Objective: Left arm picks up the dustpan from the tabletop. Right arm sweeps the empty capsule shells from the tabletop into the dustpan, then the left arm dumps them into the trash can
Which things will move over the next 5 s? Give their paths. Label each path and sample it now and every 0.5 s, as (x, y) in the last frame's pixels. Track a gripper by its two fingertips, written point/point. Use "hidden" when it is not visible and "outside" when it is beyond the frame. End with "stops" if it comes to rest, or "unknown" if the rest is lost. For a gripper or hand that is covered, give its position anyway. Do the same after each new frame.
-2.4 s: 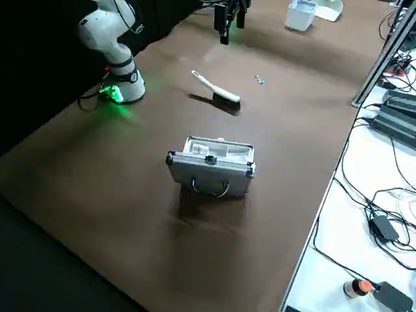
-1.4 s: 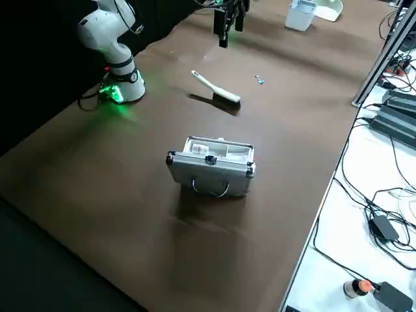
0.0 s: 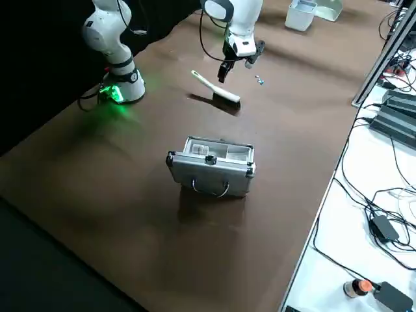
robot's right gripper: (222, 81)/(230, 67) (216, 82)/(224, 70) (206, 86)/(213, 75) (206, 83)/(212, 73) (202, 86)/(208, 76) (201, 86)/(206, 78) stops

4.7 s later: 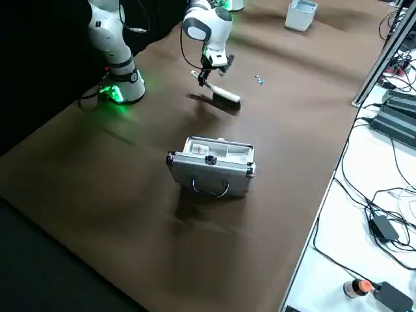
white hand brush with black bristles: (219, 92) (219, 91) (220, 90) (222, 89) (224, 88) (238, 84) (252, 80) (254, 79) stops
pale green dustpan: hidden hidden hidden hidden (304, 8) (294, 27) (285, 46) (279, 54) (273, 60) (270, 63) (271, 63)
robot's left gripper: outside outside outside outside outside (317, 10)/(311, 8) (305, 26)/(300, 24) (295, 38)/(290, 36) (290, 41)/(285, 39) (288, 44)/(283, 41) (288, 45)/(284, 43)
robot's right gripper: (201, 85)/(204, 81) (202, 85)/(204, 81) (202, 85)/(204, 81) (202, 85)/(204, 81) (206, 83)/(208, 79) (218, 76)/(221, 73) (233, 73)/(236, 70) (239, 69)/(242, 66) (238, 66)/(241, 63) (238, 69)/(241, 66) (237, 72)/(240, 70)

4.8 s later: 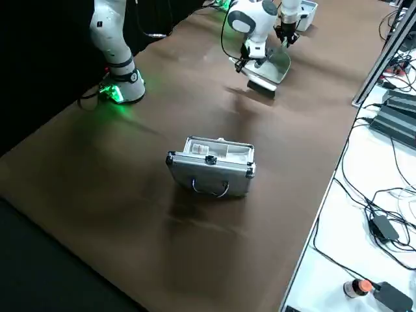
white hand brush with black bristles: (255, 79) (253, 73) (252, 68) (253, 67) (255, 65) (257, 60) (260, 56) (263, 53) (266, 50) (270, 45) (273, 41)
pale green dustpan: (270, 63) (271, 63) (271, 63) (271, 63) (272, 63) (272, 63) (272, 63) (273, 63) (277, 63) (281, 62) (284, 59)
robot's left gripper: (288, 44)/(284, 42) (288, 45)/(284, 43) (289, 45)/(284, 43) (289, 45)/(284, 43) (289, 45)/(284, 43) (289, 45)/(284, 43) (289, 45)/(285, 43) (290, 44)/(285, 42) (294, 45)/(289, 43) (296, 46)/(291, 45) (298, 45)/(293, 43)
robot's right gripper: (238, 71)/(241, 68) (237, 70)/(239, 67) (235, 62)/(238, 59) (235, 60)/(238, 57) (240, 56)/(243, 53) (242, 52)/(245, 49) (243, 49)/(246, 46) (246, 44)/(249, 41) (249, 40)/(252, 37) (252, 34)/(255, 31) (252, 32)/(255, 29)

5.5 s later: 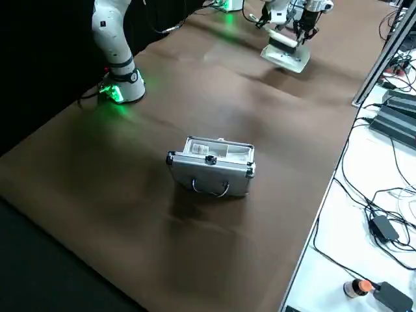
white hand brush with black bristles: (276, 36) (280, 32) (288, 31) (283, 44) (264, 70) (241, 87) (215, 97) (218, 98) stops
pale green dustpan: (287, 55) (298, 43) (308, 31) (314, 23) hidden hidden hidden hidden hidden hidden hidden
robot's left gripper: (302, 42)/(297, 40) (315, 31)/(309, 29) (324, 21)/(319, 19) (337, 3)/(332, 1) outside outside outside outside outside outside outside
robot's right gripper: (257, 29)/(260, 26) (261, 22)/(264, 18) (269, 17)/(273, 13) (266, 33)/(270, 29) (243, 62)/(246, 57) (215, 81)/(218, 77) (196, 86)/(199, 82) (200, 88)/(203, 85) stops

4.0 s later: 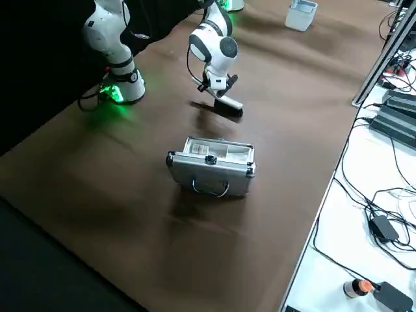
robot's right gripper: (202, 90)/(205, 86) (202, 90)/(205, 86) (202, 90)/(206, 86) (202, 90)/(205, 86) (202, 90)/(205, 86) (201, 91)/(206, 87) (201, 90)/(212, 78) (220, 73)/(231, 59) (238, 54)/(250, 39) (242, 43)/(254, 26) (233, 34)/(247, 17)

